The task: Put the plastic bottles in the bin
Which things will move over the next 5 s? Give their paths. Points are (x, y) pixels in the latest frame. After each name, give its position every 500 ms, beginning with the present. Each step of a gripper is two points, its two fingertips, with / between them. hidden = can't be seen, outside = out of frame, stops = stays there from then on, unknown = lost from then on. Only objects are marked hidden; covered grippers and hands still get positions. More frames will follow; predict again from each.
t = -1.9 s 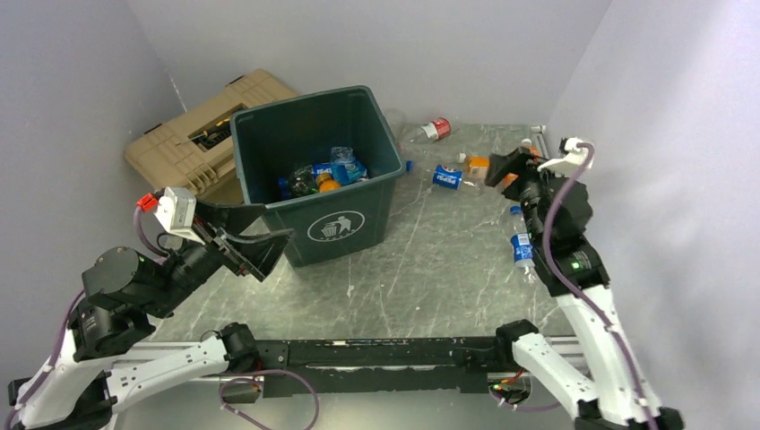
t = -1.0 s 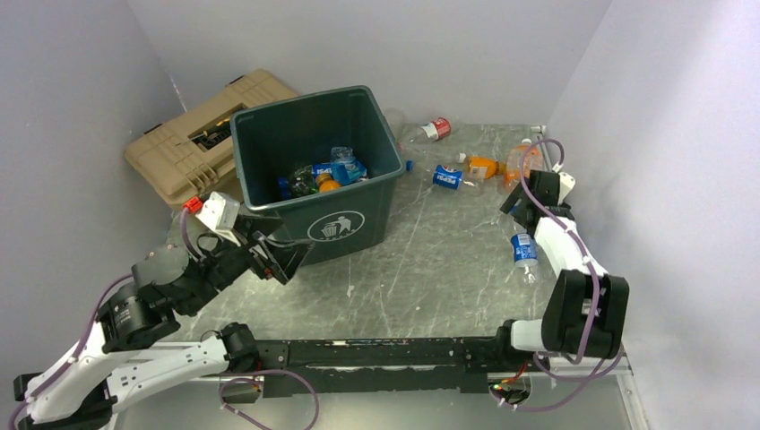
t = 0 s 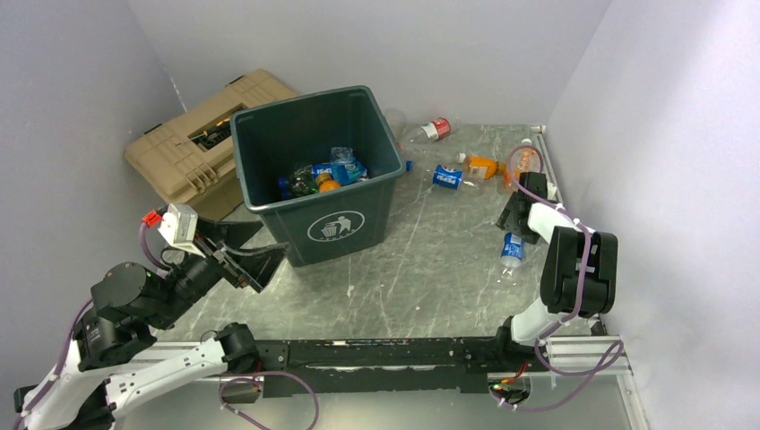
Pepsi bottle with round logo: (513, 242) (504, 240) (487, 246) (470, 252) (456, 256) (455, 255) (455, 254) (443, 232) (427, 202) (412, 171) (381, 168)
robot's left gripper: (263, 222)/(291, 242) (259, 222)/(287, 240) (275, 192)/(302, 210) (423, 183)/(438, 219) (449, 197)/(459, 230) (461, 209)/(469, 225) (463, 214)/(470, 225) (458, 215)/(463, 224) (439, 198)/(446, 207) (418, 145)/(426, 156) (306, 58)/(324, 64)
robot's right gripper: (506, 229)/(525, 239) (494, 219)/(514, 229) (458, 204)/(476, 203) (445, 246)/(454, 228) (445, 249)/(451, 229) (443, 246)/(450, 227) (443, 246)/(450, 227) (440, 248)/(449, 228) (441, 253)/(451, 223) (487, 268)/(501, 222) (485, 219)/(504, 215)

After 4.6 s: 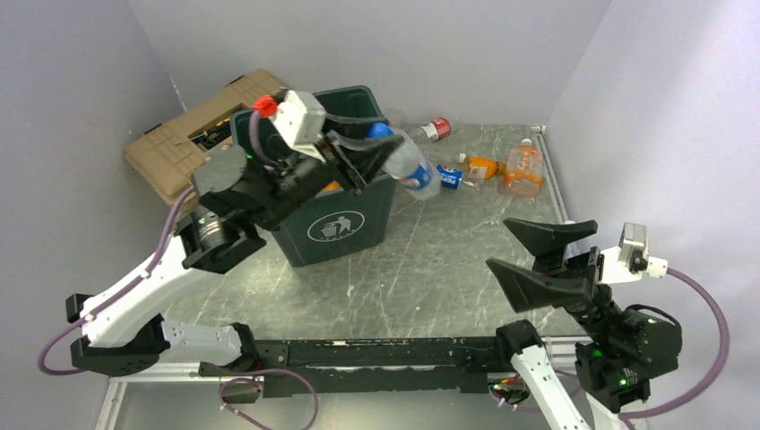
Pepsi bottle with round logo: (407, 163) (371, 170) (335, 176) (312, 180) (311, 177) stops
robot's left gripper: (390, 124)/(400, 135) (298, 51)/(315, 56) (296, 101)/(308, 102) (277, 113)/(318, 111) (222, 145)/(262, 138) (240, 183)/(275, 176) (248, 195)/(281, 190) (253, 201)/(283, 199) (261, 201)/(292, 199) (272, 199)/(301, 198) (272, 201)/(300, 200)
robot's right gripper: (490, 253)/(507, 217) (480, 213)/(500, 216) (481, 218)/(505, 231) (487, 219)/(513, 233) (490, 189)/(516, 212) (530, 193)/(547, 223) (568, 208)/(588, 237) (568, 233)/(589, 259) (554, 246)/(576, 270) (545, 248)/(566, 274) (552, 253)/(563, 267)

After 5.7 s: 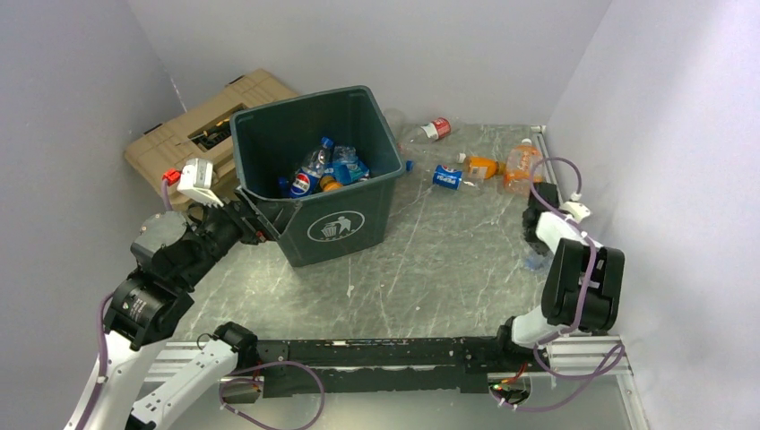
clear bottle with white cap: (538, 247) (463, 238) (388, 229) (356, 241) (363, 251) (368, 254) (368, 251) (363, 250) (330, 207) (300, 161) (304, 138)
robot's left gripper: (271, 202)/(299, 200) (267, 202)/(295, 200) (252, 165)/(285, 163) (309, 155)/(330, 175) (349, 181)/(349, 212) (369, 214)/(362, 243) (386, 231)/(382, 253) (384, 234)/(380, 257) (339, 176)/(349, 198) (289, 127)/(312, 142) (287, 109)/(313, 121)
robot's right gripper: (542, 249)/(543, 250) (474, 194)/(476, 195) (382, 219)/(384, 218) (374, 276)/(375, 274) (381, 286)/(382, 284) (375, 277)/(376, 275) (370, 277)/(371, 275) (354, 300)/(371, 255) (368, 285)/(384, 235) (432, 135)/(476, 131) (504, 171)/(533, 193)

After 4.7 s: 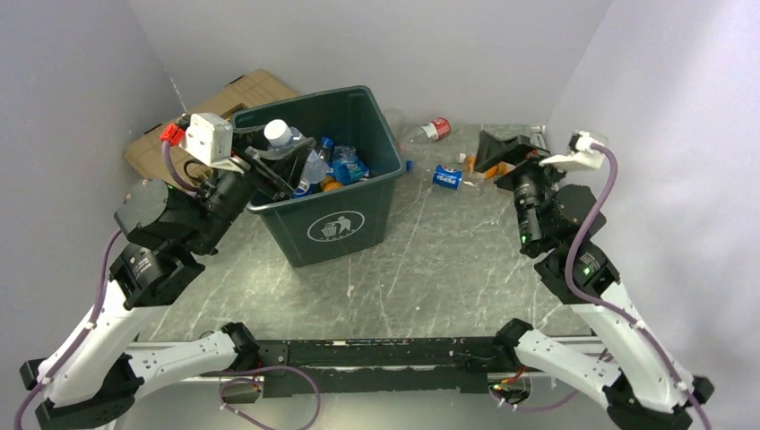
clear bottle with white cap: (298, 153) (310, 123) (310, 137) (314, 157) (319, 176) stops
large orange-label bottle: (522, 169) (522, 169) (522, 169) (522, 169) (522, 169) (522, 169) (522, 169) (522, 169) (522, 171) (521, 178) (506, 191)
robot's left gripper: (289, 124)/(314, 137) (299, 91)/(327, 101) (301, 109)/(323, 111) (291, 109)/(331, 113) (219, 142)/(261, 150) (246, 177)/(281, 185) (244, 195)/(276, 202) (251, 187)/(284, 191) (254, 185)/(287, 189) (245, 192)/(276, 197) (247, 204)/(278, 209)
robot's right gripper: (483, 131)/(521, 144) (487, 214)/(514, 236) (466, 237)/(492, 255) (461, 240)/(487, 257) (479, 202)/(504, 223) (510, 170)/(533, 195) (544, 178)/(565, 200) (540, 170)/(558, 192) (534, 172)/(545, 185) (532, 186)/(537, 193) (508, 203)/(513, 210)

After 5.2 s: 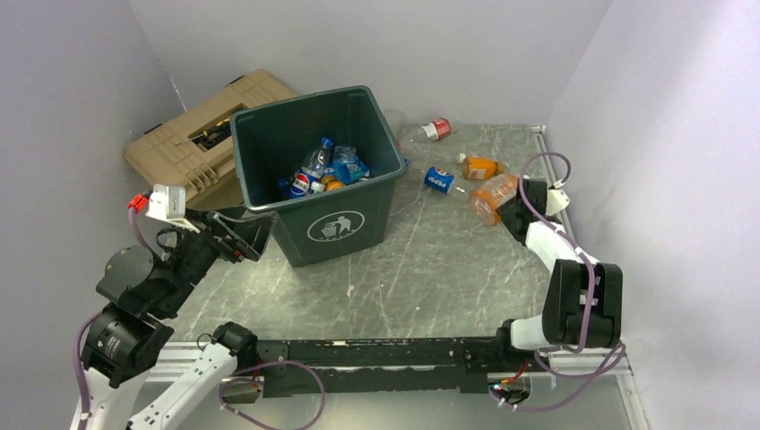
large orange-label bottle: (496, 197) (498, 197) (498, 197) (496, 198) (494, 198) (495, 199) (484, 192) (460, 227) (443, 243) (435, 234) (442, 217)
robot's left gripper: (245, 206)/(275, 211) (245, 206)/(276, 212) (247, 206)/(278, 210) (247, 205)/(278, 207) (249, 205)/(279, 207) (249, 208)/(278, 209) (237, 212)/(266, 215) (240, 217)/(269, 222) (292, 188)/(314, 201) (367, 186)/(378, 199) (411, 210)/(429, 236)
robot's right gripper: (504, 212)/(514, 226) (515, 170)/(534, 195) (523, 176)/(540, 199) (520, 177)/(529, 191) (517, 179)/(525, 191) (521, 180)/(527, 188) (519, 164)/(526, 172) (484, 185)/(494, 191) (456, 195)/(464, 192) (440, 191)/(445, 185) (462, 161)/(468, 157)

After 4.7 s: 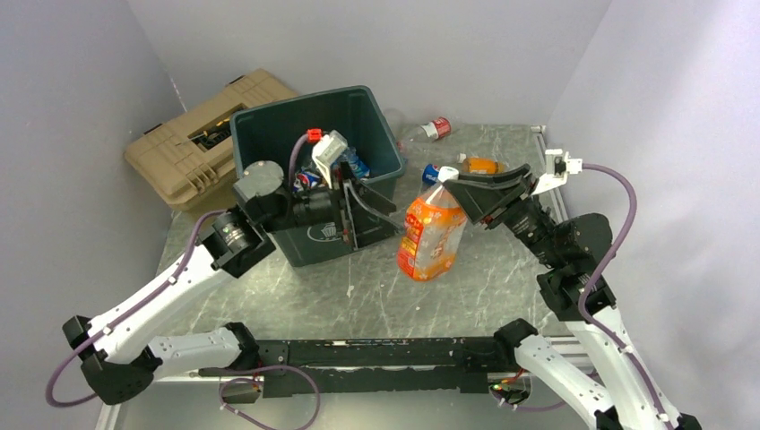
large orange-label bottle: (433, 228) (445, 213) (442, 214) (438, 211) (386, 174) (343, 127) (311, 102) (287, 108) (297, 124) (311, 151) (326, 178)
robot's left gripper: (394, 205)/(404, 227) (415, 214)/(437, 241) (419, 211)/(438, 234) (427, 217)/(436, 228) (388, 199)/(396, 212) (323, 130)/(339, 140) (279, 96)/(297, 99) (274, 117)/(286, 115) (281, 124)/(298, 119) (276, 121)/(305, 116) (260, 134)/(291, 139)
robot's right gripper: (446, 178)/(451, 173) (462, 162)/(469, 159) (458, 163)/(465, 160) (455, 164)/(464, 161) (469, 203)/(488, 176) (450, 220)/(470, 198) (465, 218)/(493, 215) (451, 231)/(478, 233) (449, 233)/(478, 238) (450, 232)/(480, 237) (460, 206)/(489, 222)

